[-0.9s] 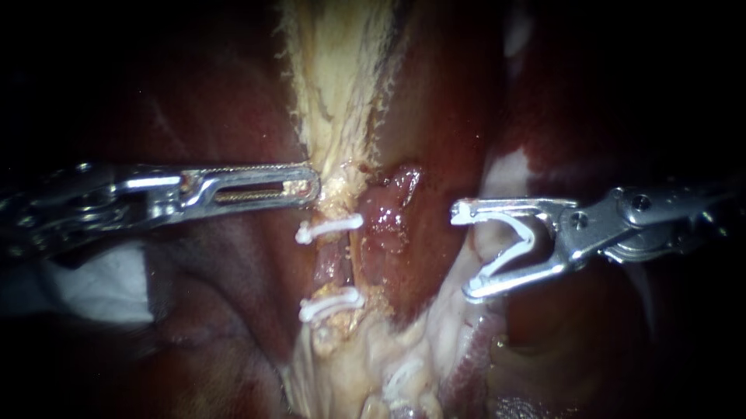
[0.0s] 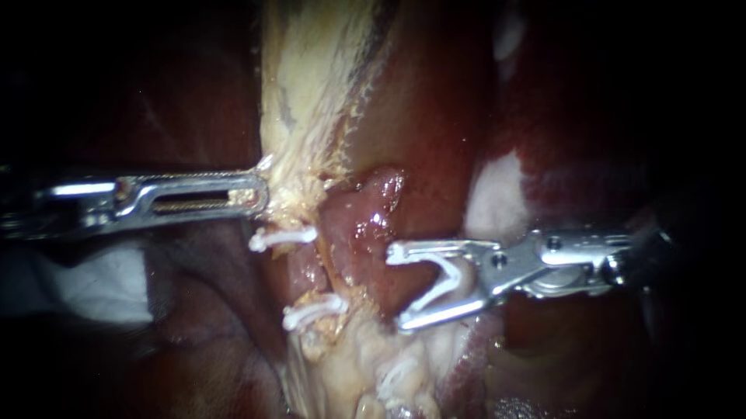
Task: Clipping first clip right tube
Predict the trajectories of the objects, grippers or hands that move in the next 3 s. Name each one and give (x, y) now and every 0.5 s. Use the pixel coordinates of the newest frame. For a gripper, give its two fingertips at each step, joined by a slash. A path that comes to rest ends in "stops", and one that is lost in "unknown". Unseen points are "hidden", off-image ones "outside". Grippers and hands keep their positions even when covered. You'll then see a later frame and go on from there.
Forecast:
white surgical clip: (429, 282) (378, 275) (352, 272) (346, 295) (335, 315) (330, 328) (328, 331)
left gripper: (267, 198)/(265, 190) (255, 207)/(252, 199) (253, 213)/(250, 205) (257, 215)/(253, 207) stops
right gripper: (388, 253)/(399, 327) (342, 248)/(351, 317) (320, 247)/(329, 310) (318, 267)/(325, 335) (300, 296)/(318, 358) (290, 316)/(314, 373) (288, 331)/(302, 361)

